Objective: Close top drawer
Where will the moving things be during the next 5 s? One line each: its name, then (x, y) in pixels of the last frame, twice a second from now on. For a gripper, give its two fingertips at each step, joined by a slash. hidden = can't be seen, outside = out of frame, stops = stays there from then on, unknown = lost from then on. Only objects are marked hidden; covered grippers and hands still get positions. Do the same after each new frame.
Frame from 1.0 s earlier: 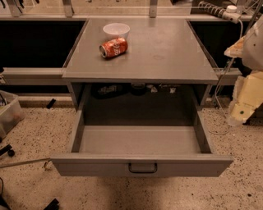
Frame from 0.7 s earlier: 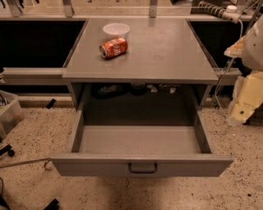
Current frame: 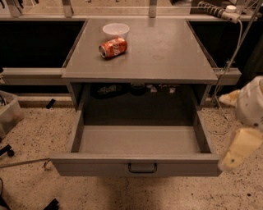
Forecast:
gray drawer with black handle: (141, 131) (141, 131) (141, 131) (141, 131) (141, 131) (141, 131) (141, 131) (140, 127) (140, 127) (140, 121) (140, 114)
white gripper with yellow fingers: (219, 99)/(221, 168) (216, 118)/(219, 184) (212, 137)/(216, 199) (208, 156)/(212, 208) (201, 172)/(203, 203) (197, 181)/(198, 189) (184, 177)/(185, 182) (172, 161)/(172, 165) (169, 160)/(170, 164) (166, 153)/(166, 157) (165, 140)/(165, 143)

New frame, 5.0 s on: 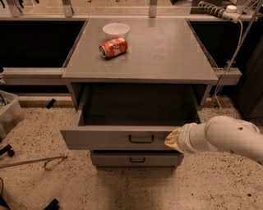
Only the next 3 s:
gray drawer with black handle: (140, 114) (139, 110) (139, 110) (139, 105) (139, 99) (139, 98) (138, 94)
white gripper with yellow fingers: (165, 140)/(165, 143) (164, 136)/(164, 140) (162, 133)/(162, 137) (162, 124)/(162, 128) (166, 114)/(166, 117) (166, 111)/(166, 115) (164, 105)/(164, 107)

